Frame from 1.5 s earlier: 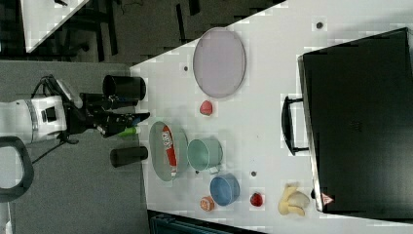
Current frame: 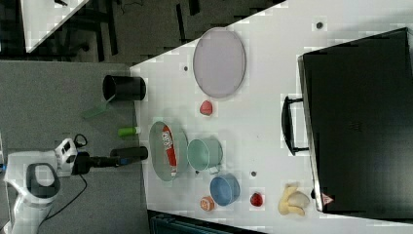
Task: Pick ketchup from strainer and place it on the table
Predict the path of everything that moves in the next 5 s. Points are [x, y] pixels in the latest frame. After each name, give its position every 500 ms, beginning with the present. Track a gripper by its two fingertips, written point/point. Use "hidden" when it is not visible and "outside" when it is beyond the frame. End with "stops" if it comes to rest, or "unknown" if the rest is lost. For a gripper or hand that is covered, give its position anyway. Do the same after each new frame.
red ketchup bottle: [169, 149] [169, 149] [169, 149] [165, 149] [157, 148] [149, 147] [141, 132] [161, 123] [200, 125] [239, 127] [254, 130]
robot gripper: [134, 158]/[132, 162] [147, 152]/[145, 156] [164, 153]/[163, 156] [171, 155]/[170, 158] [161, 154]/[160, 157] [152, 154]/[150, 157] [142, 141]/[141, 144] [161, 134]/[160, 137] [199, 137]/[197, 141] [236, 141]/[234, 144] [227, 136]/[229, 143]

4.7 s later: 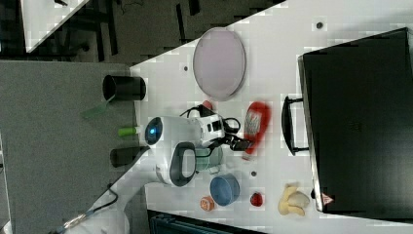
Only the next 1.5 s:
red ketchup bottle: [256, 128] [253, 131] [250, 133] [247, 136]
robot gripper: [252, 142]/[250, 145] [208, 131]/[213, 141] [163, 121]/[176, 137] [124, 111]/[143, 134]

